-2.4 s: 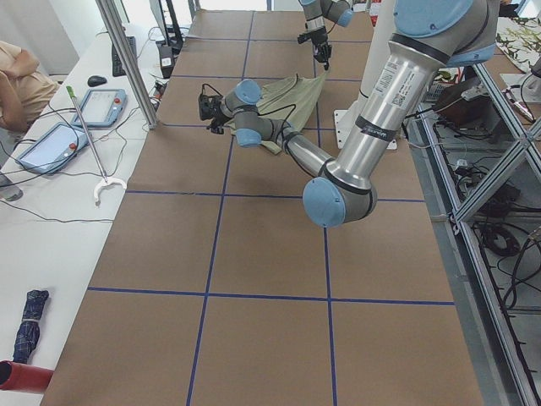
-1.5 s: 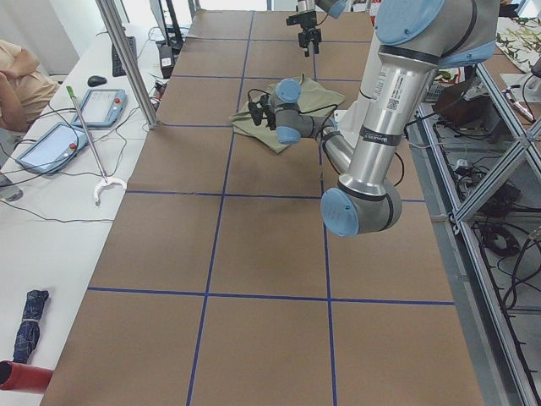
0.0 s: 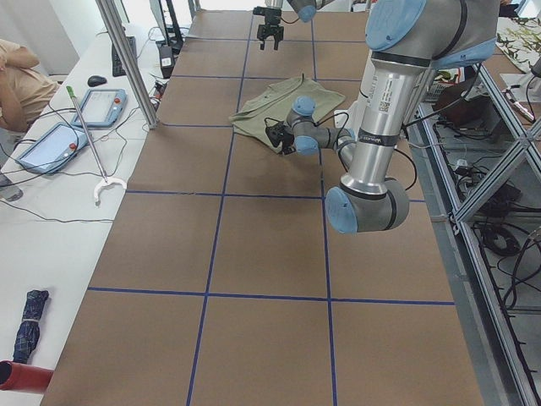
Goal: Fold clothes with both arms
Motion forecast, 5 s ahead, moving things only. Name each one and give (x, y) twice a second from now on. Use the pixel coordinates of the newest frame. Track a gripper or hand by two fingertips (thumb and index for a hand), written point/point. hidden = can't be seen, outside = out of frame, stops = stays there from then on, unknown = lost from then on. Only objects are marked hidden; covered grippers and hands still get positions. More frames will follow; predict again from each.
olive green shirt: (284, 111) (276, 119) (267, 127) (259, 133) (252, 136) (245, 139) stops
robot's left gripper: (281, 154)/(276, 146) (273, 151)/(273, 151) (238, 155)/(238, 154) (189, 145)/(189, 145) (190, 147)/(188, 139) (204, 148)/(202, 136) (206, 154)/(204, 142) (207, 159)/(205, 147) stops
robot's right gripper: (263, 51)/(275, 51) (263, 53)/(276, 53) (262, 55)/(275, 55) (262, 59)/(274, 59) (260, 66)/(272, 66) (264, 88)/(271, 84) (273, 104)/(272, 95) (280, 113)/(275, 103) (287, 120)/(280, 109) (292, 122)/(285, 111) (294, 121)/(286, 108)

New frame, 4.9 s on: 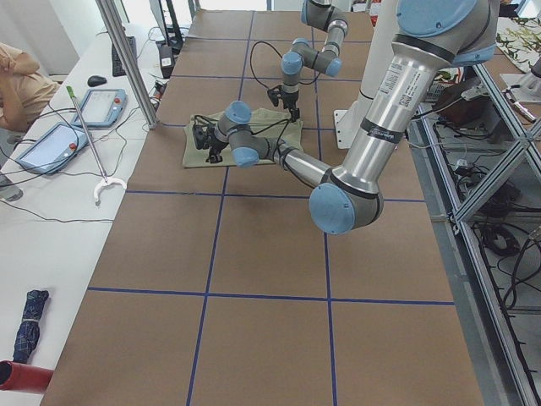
person's left hand in image: (5, 58)/(13, 61) (5, 58)/(13, 61) (5, 58)/(13, 61) (5, 58)/(13, 61) (5, 58)/(13, 61) (4, 58)/(12, 61) (13, 56)/(21, 59) (25, 54)/(34, 57) (37, 53)/(47, 57) (49, 54)/(60, 58) (39, 42)/(49, 46)
person's right hand in image: outside outside outside outside outside outside outside outside (41, 53)/(36, 56) (53, 54)/(48, 56) (43, 43)/(36, 44)
robot's left gripper: (208, 162)/(205, 150) (208, 159)/(205, 147) (209, 157)/(206, 145) (211, 153)/(209, 141) (211, 151)/(209, 139) (211, 150)/(209, 137) (211, 149)/(209, 136) (211, 148)/(209, 136) stops
robot's right gripper: (294, 122)/(286, 110) (292, 112)/(285, 99) (291, 104)/(283, 92) (288, 105)/(283, 92) (283, 109)/(289, 99) (282, 110)/(291, 102) (279, 111)/(289, 104) (278, 113)/(289, 106) (279, 113)/(287, 108) (283, 112)/(283, 111) (281, 108)/(282, 108)

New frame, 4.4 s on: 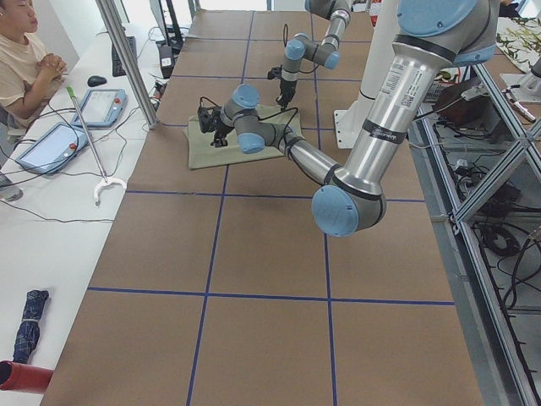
olive green shirt: (245, 136) (245, 136) (246, 136) (248, 135) (251, 134) (253, 133) (254, 133) (254, 133) (254, 133) (254, 133) (258, 131)
person's left hand in image: (51, 55)/(61, 59) (40, 44)/(50, 48) (31, 34)/(41, 38) (25, 29)/(37, 32) (25, 27)/(36, 29) (24, 24)/(34, 25) (19, 21)/(27, 18) (18, 21)/(24, 16) (20, 23)/(27, 18) stops
person's right hand in image: (54, 56)/(49, 58) (44, 45)/(37, 46) (35, 35)/(28, 36) (31, 29)/(24, 29) (30, 27)/(23, 27) (30, 25)/(23, 25) (28, 22)/(29, 18) (27, 21)/(29, 16) (27, 21)/(25, 19) (27, 22)/(21, 22) (26, 22)/(19, 22)
robot's left gripper: (212, 145)/(210, 133) (213, 144)/(210, 132) (214, 142)/(211, 130) (245, 133)/(240, 120) (289, 136)/(282, 125) (315, 148)/(306, 138) (321, 151)/(312, 142) (319, 151)/(311, 143) (318, 153)/(310, 145) (317, 153)/(311, 146) (314, 148)/(313, 147)
robot's right gripper: (283, 112)/(284, 111) (281, 109)/(282, 108) (282, 106)/(282, 105) (290, 105)/(291, 104) stops

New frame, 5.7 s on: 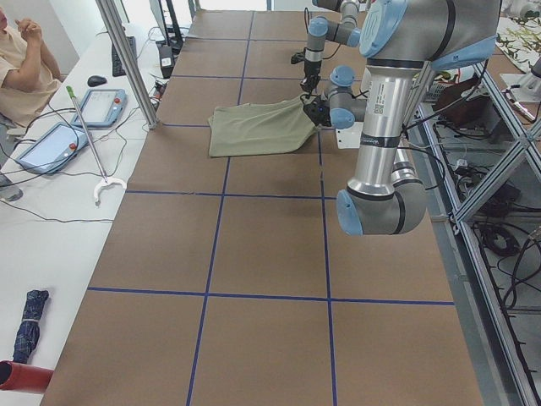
olive green shirt: (263, 128) (259, 128) (254, 128) (250, 129) stops
robot's left gripper: (316, 125)/(316, 125) (315, 113)/(315, 113) (287, 112)/(286, 112) (256, 118)/(256, 117) (235, 127)/(235, 127) (228, 135)/(228, 135) (221, 146)/(219, 142) (207, 157)/(205, 145) (203, 159)/(203, 147) (184, 186)/(192, 170) (159, 220)/(177, 200)
robot's right gripper: (308, 99)/(308, 99) (307, 91)/(308, 90) (280, 87)/(281, 86) (256, 93)/(257, 93) (239, 101)/(240, 101) (236, 103)/(236, 103) (232, 104)/(235, 102) (214, 94)/(224, 89) (210, 82)/(220, 77) (216, 49)/(223, 44) (229, 21)/(231, 15)

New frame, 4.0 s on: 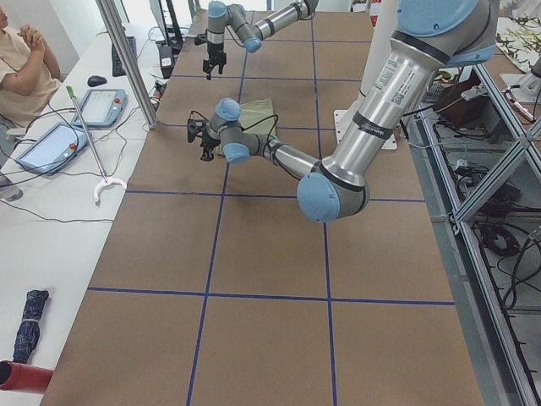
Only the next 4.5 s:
person's right hand in image: (26, 29)/(21, 28) (28, 28)/(21, 27) (29, 28)/(21, 26) (30, 27)/(20, 25) (32, 29)/(24, 27) (33, 30)/(27, 28) stops
robot's left gripper: (203, 160)/(202, 148) (182, 188)/(191, 171) (158, 222)/(176, 202) (158, 255)/(179, 232) (167, 267)/(184, 242) (166, 266)/(183, 241) (180, 263)/(197, 238) (205, 265)/(220, 239) (204, 262)/(220, 237) (202, 258)/(218, 233)
robot's right gripper: (210, 81)/(220, 75) (216, 48)/(223, 42) (229, 20)/(232, 13) (236, 7)/(238, 0) (239, 4)/outside (243, 8)/outside (245, 16)/(246, 8) (250, 16)/(250, 9) stops

